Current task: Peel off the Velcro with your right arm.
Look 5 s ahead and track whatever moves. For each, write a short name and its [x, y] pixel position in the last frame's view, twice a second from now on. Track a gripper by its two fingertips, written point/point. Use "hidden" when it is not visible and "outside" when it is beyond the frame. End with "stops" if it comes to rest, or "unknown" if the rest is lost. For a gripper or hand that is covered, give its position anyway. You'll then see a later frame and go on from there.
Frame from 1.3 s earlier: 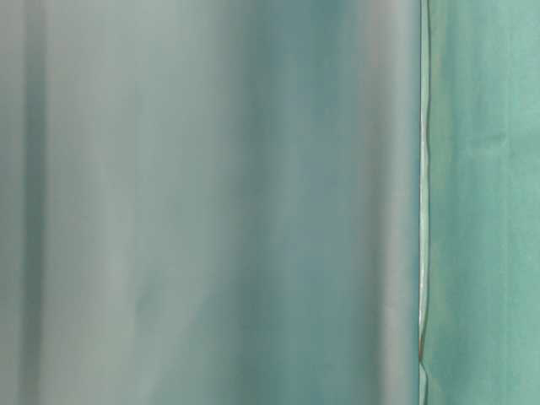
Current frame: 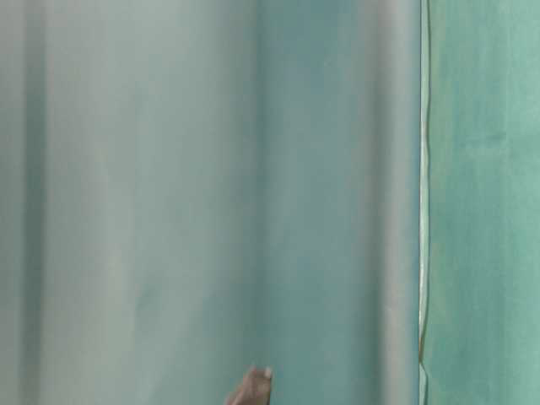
black Velcro strap: hidden hidden hidden hidden hidden hidden hidden hidden hidden [475, 187] [405, 219]
left gripper: [269, 371]/[255, 368] [345, 319]/[323, 315] [421, 267]/[392, 261] [496, 216]/[460, 208] outside outside outside outside outside [502, 240]/[493, 232] [431, 256]/[429, 254]

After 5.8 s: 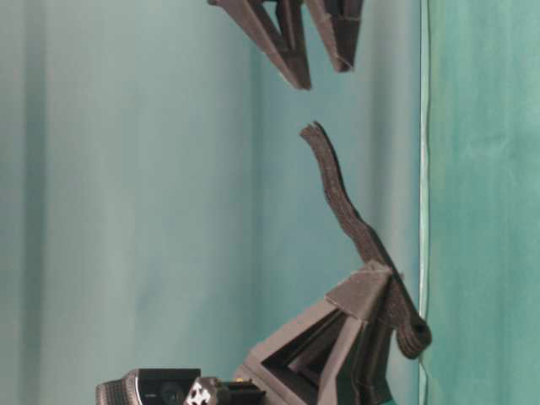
black Velcro strap: [367, 242] [368, 243] [369, 244] [370, 245] [366, 246] [362, 248] [357, 249] [356, 248] [347, 250] [335, 251] [325, 251]
left gripper: [389, 269]/[397, 274] [391, 270]/[398, 275] [392, 271]/[399, 276] [392, 272]/[401, 277] [388, 272]/[397, 278] [382, 273]/[392, 279] [377, 274]/[387, 280] [377, 274]/[387, 280] [369, 271]/[379, 277] [357, 267]/[367, 273] [345, 262]/[358, 268]
right gripper: [306, 89]/[345, 70] [313, 115]/[354, 100] [317, 121]/[359, 106] [320, 128]/[364, 111] [323, 128]/[359, 114] [327, 127]/[351, 117] [330, 126]/[343, 120] [345, 126]/[358, 120] [343, 134]/[356, 128] [325, 143]/[338, 137] [307, 150]/[320, 144]

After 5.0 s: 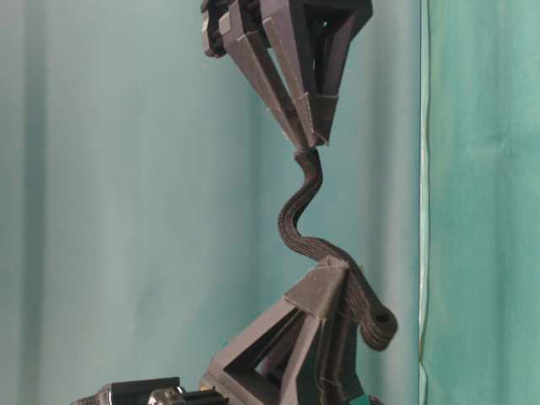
black Velcro strap: [325, 251] [327, 253] [333, 257] [344, 262] [347, 263] [339, 261] [340, 265] [334, 266] [330, 265] stops
left gripper: [345, 262]/[358, 268] [348, 265]/[360, 270] [357, 272]/[368, 277] [373, 283]/[381, 287] [376, 288]/[385, 292] [364, 289]/[377, 294] [355, 287]/[374, 296] [343, 284]/[364, 294] [336, 282]/[358, 292] stops
right gripper: [307, 150]/[320, 144] [307, 151]/[319, 145] [306, 152]/[318, 146] [308, 150]/[321, 144] [316, 140]/[329, 135] [317, 119]/[326, 118] [307, 126]/[336, 119] [302, 139]/[345, 126] [303, 145]/[345, 132] [304, 145]/[339, 134] [307, 145]/[328, 140]

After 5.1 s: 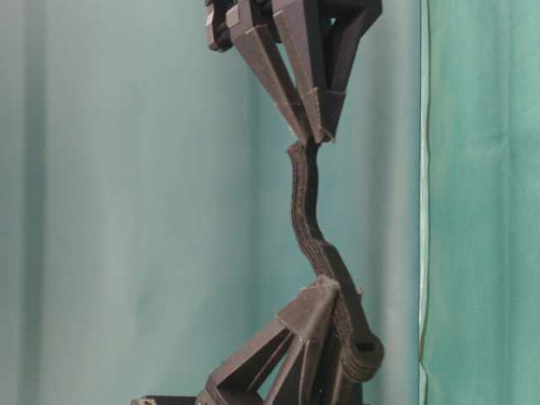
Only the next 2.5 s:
black Velcro strap: [329, 265] [329, 266] [327, 263] [326, 260] [332, 259] [338, 258]
left gripper: [336, 281]/[358, 291] [336, 281]/[358, 291] [338, 270]/[359, 280] [340, 259]/[360, 268] [337, 255]/[357, 264] [335, 251]/[353, 259]
right gripper: [308, 145]/[325, 141] [305, 149]/[316, 147] [309, 171]/[320, 170] [312, 193]/[323, 193] [343, 221]/[354, 219] [374, 248]/[385, 245]

